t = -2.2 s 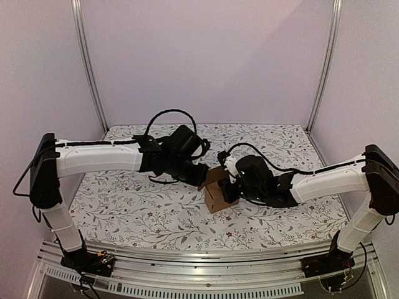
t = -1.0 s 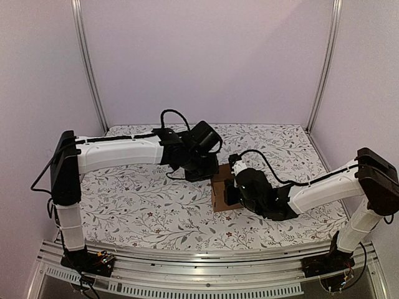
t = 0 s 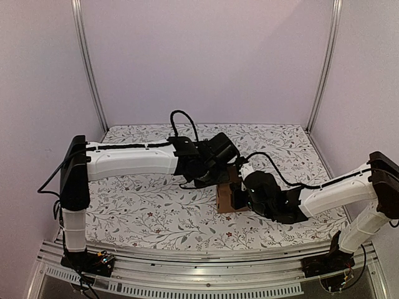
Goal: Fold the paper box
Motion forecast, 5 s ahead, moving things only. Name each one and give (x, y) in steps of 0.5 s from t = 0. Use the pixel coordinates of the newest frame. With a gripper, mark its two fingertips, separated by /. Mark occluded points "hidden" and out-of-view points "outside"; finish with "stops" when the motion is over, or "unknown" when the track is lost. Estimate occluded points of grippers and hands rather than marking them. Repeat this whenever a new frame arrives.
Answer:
brown cardboard box: (232, 190) (233, 190) (235, 190) (239, 191) stops
robot's left gripper: (217, 179)/(217, 178) (217, 177)/(218, 177) (219, 177)/(220, 177) (223, 177)/(224, 177) (225, 178)/(226, 178) (225, 178)/(225, 178) (225, 179)/(225, 179) (225, 179)/(225, 179) (225, 179)/(226, 179) (226, 178)/(226, 178) (221, 181)/(222, 181)
robot's right gripper: (231, 185)/(231, 185) (232, 180)/(241, 177) (262, 190)/(275, 185) (251, 214)/(268, 203) (240, 211)/(253, 203) stops

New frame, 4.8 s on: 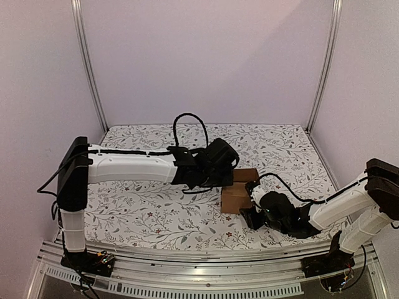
robot's right gripper: (239, 211)/(252, 203) (238, 209)/(252, 201) (238, 191)/(257, 183) (253, 176)/(272, 170) (260, 180)/(272, 176) (255, 177)/(265, 174) (257, 181)/(258, 181) (254, 179)/(254, 179) (251, 179)/(251, 179) (253, 184)/(253, 184) (255, 186)/(255, 186)

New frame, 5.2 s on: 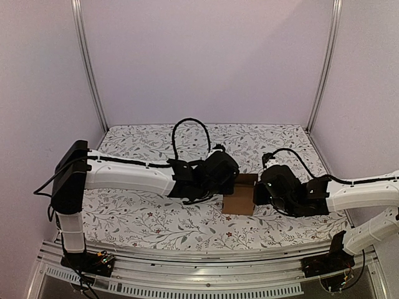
robot's left gripper: (224, 184)/(225, 184) (224, 185)/(224, 185) (224, 187)/(224, 187) (224, 188)/(224, 188) (224, 189)/(224, 189) (219, 196)/(234, 200) (198, 228)/(212, 236) (216, 194)/(216, 194) (231, 181)/(231, 181) (229, 192)/(229, 192) (226, 191)/(227, 191)
robot's right gripper: (255, 187)/(255, 187) (255, 193)/(255, 193) (259, 187)/(271, 185) (257, 175)/(265, 173) (251, 176)/(251, 176) (250, 182)/(250, 182) (247, 185)/(247, 185) (248, 185)/(248, 185) (250, 186)/(250, 186) (252, 187)/(252, 187) (256, 169)/(256, 169)

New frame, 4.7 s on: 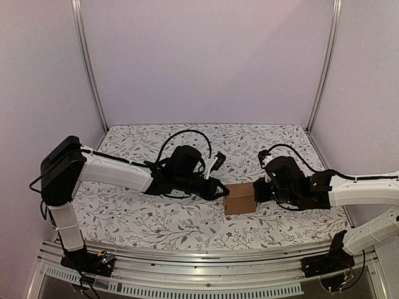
brown cardboard box: (240, 199) (240, 199) (239, 199) (240, 198) (240, 198) (238, 198) (228, 196) (217, 195) (214, 194) (216, 194) (219, 197)
robot's left gripper: (227, 192)/(227, 192) (226, 192)/(226, 192) (226, 192)/(226, 192) (217, 181)/(220, 182) (220, 172)/(220, 172) (224, 185)/(224, 185) (217, 194)/(217, 194) (204, 191)/(204, 191) (209, 186)/(209, 186) stops
robot's right gripper: (255, 184)/(255, 184) (253, 174)/(253, 174) (253, 186)/(253, 186) (260, 176)/(260, 176) (268, 197)/(268, 197) (254, 211)/(254, 211) (235, 197)/(235, 197) (225, 198)/(225, 198) (218, 205)/(218, 205) (223, 204)/(223, 204) (235, 205)/(236, 205)

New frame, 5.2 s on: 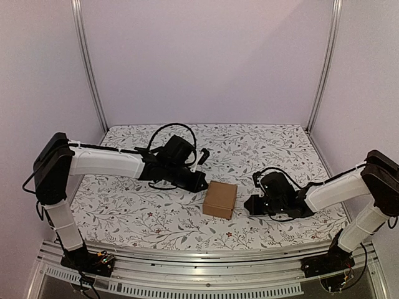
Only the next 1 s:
robot's left gripper: (206, 186)/(207, 187) (184, 163)/(205, 169) (153, 133)/(178, 136)
robot's right gripper: (245, 204)/(247, 204) (247, 182)/(269, 180) (266, 142)/(291, 142)

